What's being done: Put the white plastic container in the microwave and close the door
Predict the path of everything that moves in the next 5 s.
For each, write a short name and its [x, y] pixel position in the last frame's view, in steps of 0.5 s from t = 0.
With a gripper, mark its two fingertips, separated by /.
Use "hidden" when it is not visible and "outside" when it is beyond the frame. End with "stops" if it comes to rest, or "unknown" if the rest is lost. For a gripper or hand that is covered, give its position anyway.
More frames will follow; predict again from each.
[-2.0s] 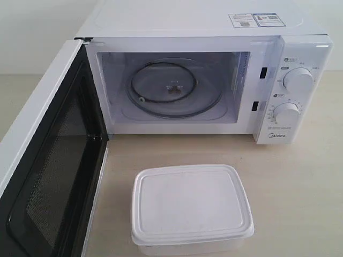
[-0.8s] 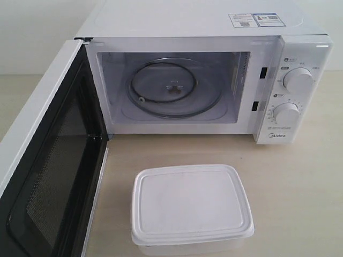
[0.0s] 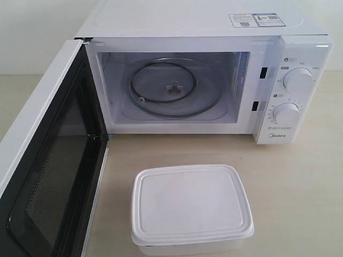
white plastic container: [192, 209] [192, 209] [192, 209] [192, 209] [192, 209] [192, 209] [192, 209] [192, 209] [192, 208] [192, 203] [187, 200]
robot's right gripper: outside outside [218, 63]/[218, 64] [166, 200]/[166, 200] [171, 209]/[171, 209] [189, 245]/[189, 245] [202, 243]/[206, 255] [201, 221]/[208, 255] [192, 215]/[197, 250] [203, 207]/[208, 241] [205, 217]/[207, 223]

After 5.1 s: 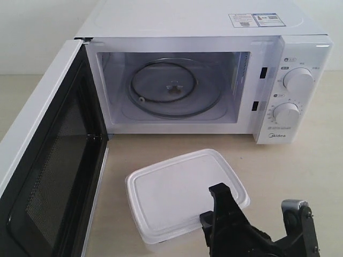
white plastic container: [186, 199] [172, 193] [161, 175] [170, 147] [178, 117] [178, 86] [167, 87] [178, 83] [177, 84] [179, 86] [181, 87]
robot's right gripper: [205, 217]/[207, 223] [189, 210]/[191, 216] [185, 191]/[186, 196] [197, 170]/[198, 175] [191, 131]/[192, 136] [191, 90]/[192, 95] [176, 91]/[177, 95] [189, 88]/[189, 92] [187, 92]/[188, 96] [186, 76]/[190, 95] [152, 81]/[164, 96]

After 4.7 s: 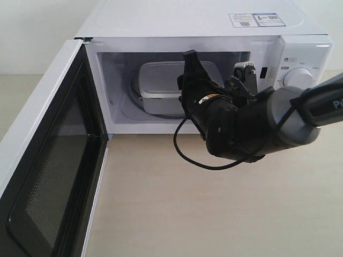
robot's right gripper: [182, 74]/[187, 93] [151, 112]/[160, 116] [171, 102]/[172, 102] [174, 93]/[175, 93] [173, 96]/[173, 96] [185, 116]/[185, 115] [175, 151]/[175, 151] [248, 225]/[269, 205] [279, 229]/[297, 202] [280, 231]/[298, 204] [279, 227]/[297, 201]

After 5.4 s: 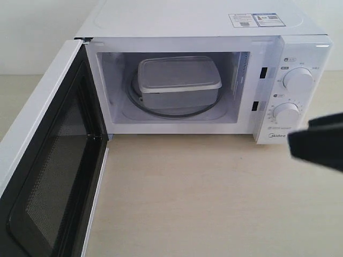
microwave door: [54, 169] [54, 169] [54, 169] [54, 169] [54, 169] [54, 169] [54, 169] [54, 169] [54, 169] [55, 169] [64, 170]
robot's left gripper: outside outside outside outside outside outside outside outside outside outside [27, 137]/[29, 138]
robot's right gripper: [288, 144]/[311, 130] outside outside outside outside stops

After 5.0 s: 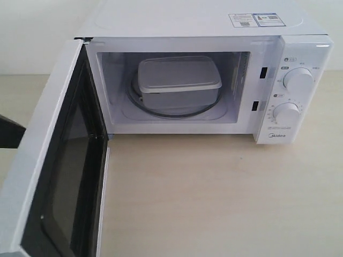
microwave door: [64, 170] [125, 157] [156, 143] [169, 132] [179, 121] [179, 111] [179, 102] stops
robot's left gripper: [27, 137]/[29, 138] [84, 64]/[85, 64] [84, 92]/[84, 93] [136, 118]/[137, 119] [168, 86]/[170, 87] [190, 69]/[192, 69] [171, 47]/[173, 47] outside [148, 0]/[150, 0] outside outside
robot's right gripper: outside outside outside outside outside outside outside [298, 19]/[312, 37] [298, 32]/[301, 36] outside outside

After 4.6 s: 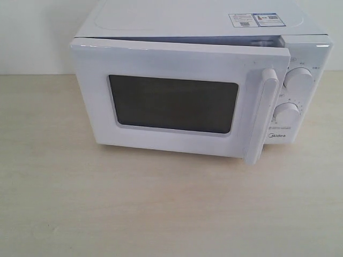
microwave door: [180, 100] [180, 99] [180, 99] [180, 99] [177, 96] [176, 93] stops
robot's right gripper: outside outside [240, 30]/[240, 30] [225, 65]/[225, 65] [240, 68]/[240, 68] [235, 53]/[235, 53] [265, 38]/[265, 38] [285, 24]/[285, 24] [286, 23]/[287, 24] [286, 23]/[287, 24] outside

